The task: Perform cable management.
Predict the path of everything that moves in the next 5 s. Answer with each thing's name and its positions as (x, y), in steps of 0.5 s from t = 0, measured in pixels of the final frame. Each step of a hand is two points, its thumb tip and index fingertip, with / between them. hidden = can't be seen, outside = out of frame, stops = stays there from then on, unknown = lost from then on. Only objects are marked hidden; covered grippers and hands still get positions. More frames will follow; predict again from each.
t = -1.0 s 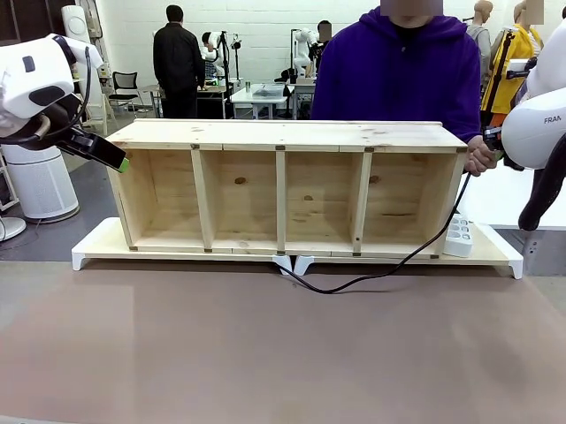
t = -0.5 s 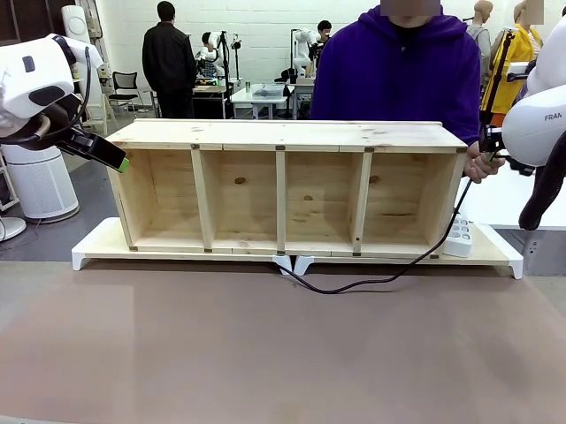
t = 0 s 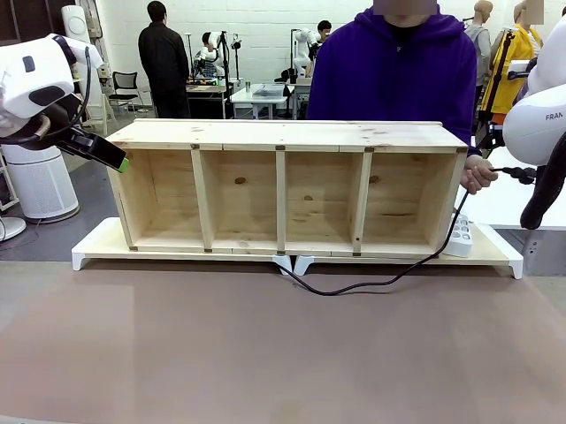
black power cable: (426, 259) (426, 260) (426, 257) (426, 249) (426, 240) (439, 286) (412, 311) (416, 310) (413, 315) (410, 320) (411, 322)
human hand: (493, 169)/(488, 178) (494, 163)/(487, 172) (495, 160)/(486, 169) outside outside outside (470, 190)/(486, 201) (468, 182)/(479, 183) (462, 195)/(472, 201) (457, 208)/(465, 218) (454, 214)/(466, 226)

